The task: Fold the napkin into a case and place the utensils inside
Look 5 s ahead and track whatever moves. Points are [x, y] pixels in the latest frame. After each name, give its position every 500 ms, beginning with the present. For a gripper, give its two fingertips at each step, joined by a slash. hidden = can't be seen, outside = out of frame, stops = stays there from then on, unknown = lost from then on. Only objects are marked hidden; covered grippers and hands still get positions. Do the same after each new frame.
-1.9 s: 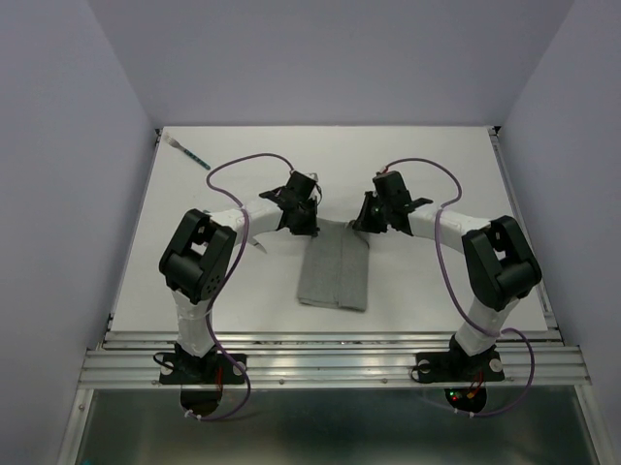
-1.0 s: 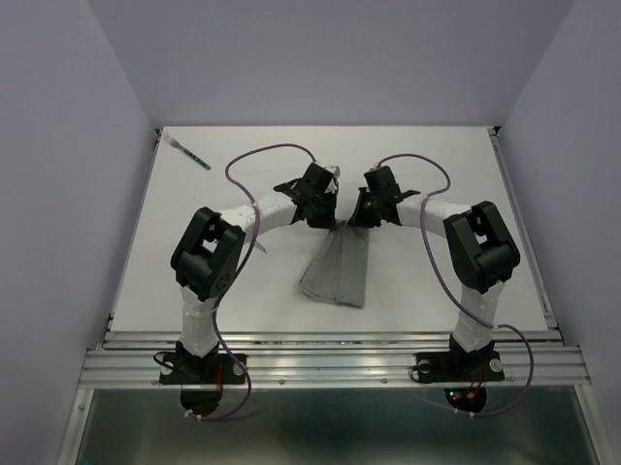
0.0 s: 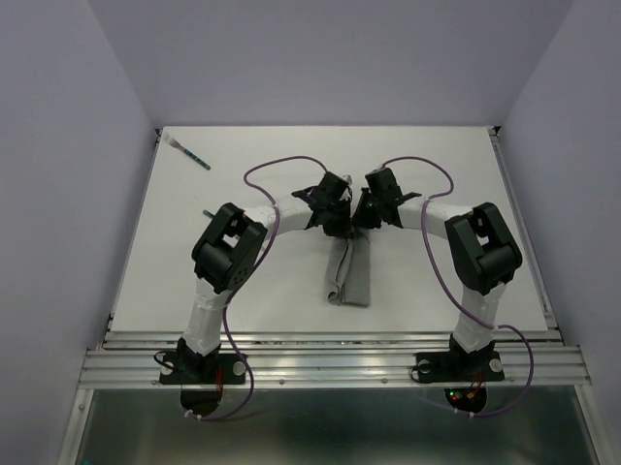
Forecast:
grey cloth napkin: [350, 264] [352, 263] [357, 261] [361, 260] stops
robot's left gripper: [353, 237]/[353, 237] [356, 237]/[356, 237] [358, 235]/[358, 235] [361, 232]/[361, 232] stops
robot's right gripper: [353, 222]/[353, 222] [370, 215]/[371, 216] [369, 224]/[369, 224] [367, 222]/[367, 222] [367, 222]/[367, 222] [369, 226]/[369, 226] [377, 224]/[388, 229] [381, 274]/[383, 275] [369, 296]/[369, 296] [374, 288]/[374, 288] [373, 264]/[381, 266]

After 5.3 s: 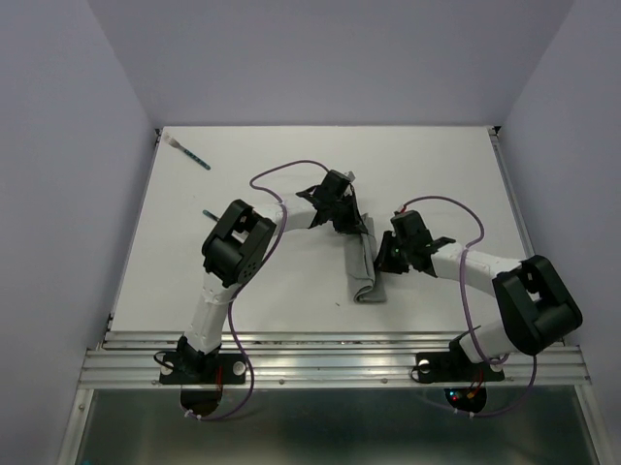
robot's left gripper: [365, 231]/[365, 231] [364, 229]/[364, 229] [365, 229]/[365, 229] [367, 224]/[367, 224] [373, 220]/[373, 220] [375, 231]/[375, 231] [376, 231]/[376, 231] [376, 231]/[376, 231] [375, 232]/[377, 231] [364, 225]/[386, 221] [351, 253]/[351, 253]
robot's right gripper: [375, 266]/[378, 267] [373, 264]/[373, 264] [372, 264]/[372, 264] [372, 263]/[372, 263] [371, 263]/[371, 263] [366, 260]/[374, 262] [366, 251]/[388, 258] [355, 250]/[374, 259] [366, 260]/[366, 260] stops

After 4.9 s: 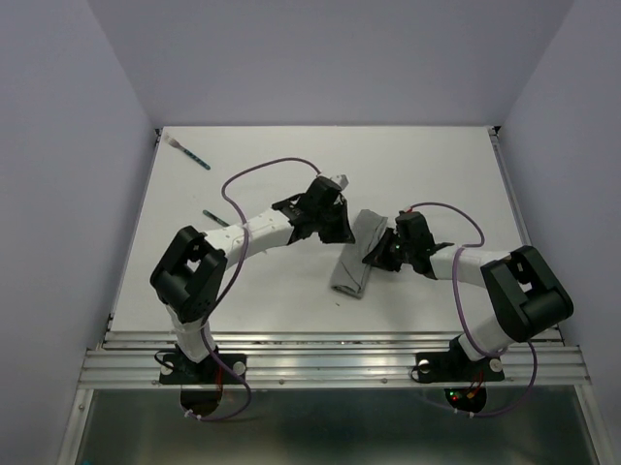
robot's left gripper: [354, 241]/[354, 241] [355, 269]/[355, 269] [356, 269]/[356, 269] [357, 268]/[357, 268] [364, 249]/[364, 249] [373, 237]/[373, 237] [372, 244]/[372, 244] [373, 246]/[373, 246] [376, 249]/[376, 249] [377, 251]/[377, 251] [374, 239]/[374, 239]
robot's right gripper: [366, 260]/[366, 261] [360, 254]/[373, 262] [358, 274]/[373, 283] [360, 286]/[361, 287] [363, 290]/[363, 290] [362, 287]/[372, 293] [395, 249]/[404, 255] [386, 232]/[400, 240] [384, 232]/[394, 237] [382, 229]/[391, 234] [385, 232]/[385, 232]

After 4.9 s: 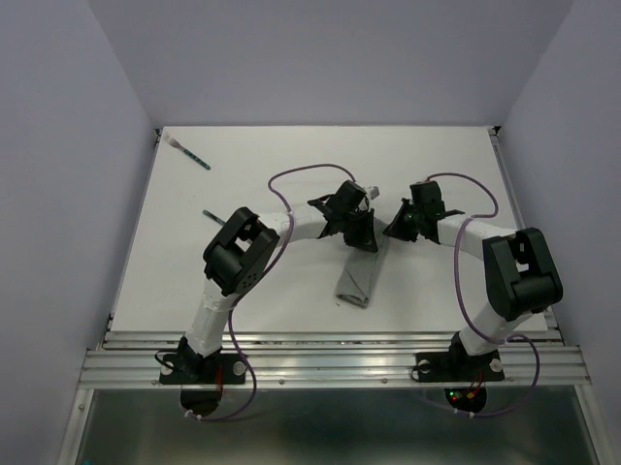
grey cloth napkin: [364, 262] [363, 262] [363, 263] [361, 263] [361, 262] [361, 262] [361, 262] [360, 263] [356, 268] stops
robot's left gripper: [376, 249]/[376, 249] [363, 217]/[363, 217] [370, 221]/[370, 221] [374, 222]/[374, 222] [371, 222]/[371, 222] [374, 224]/[389, 227] [379, 228]/[393, 232] [383, 230]/[383, 230] [379, 235]/[379, 235] [375, 234]/[375, 234] [379, 230]/[379, 230]
robot's right gripper: [385, 232]/[385, 232] [384, 232]/[384, 232] [383, 232]/[383, 232] [383, 232]/[383, 232] [401, 219]/[413, 227] [414, 234]/[426, 243] [418, 237]/[429, 247] [418, 237]/[429, 247] [409, 236]/[422, 245] [388, 233]/[407, 238] [378, 242]/[392, 243]

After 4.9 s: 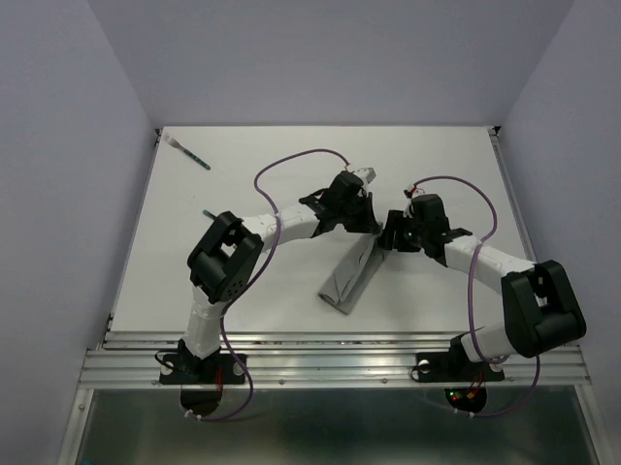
robot's left gripper: [378, 230]/[378, 230] [380, 229]/[380, 229] [381, 230]/[381, 230] [380, 232]/[380, 232] [380, 238]/[380, 238] [377, 250]/[377, 250] [380, 248]/[380, 248] stops
robot's right gripper: [379, 242]/[392, 243] [381, 242]/[387, 242] [386, 242]/[390, 242] [389, 241]/[389, 241] [388, 239]/[388, 239] [386, 237]/[386, 237] [381, 237]/[381, 237] [381, 239]/[381, 239] [384, 241]/[389, 242] [390, 240]/[393, 240] [387, 244]/[390, 244]

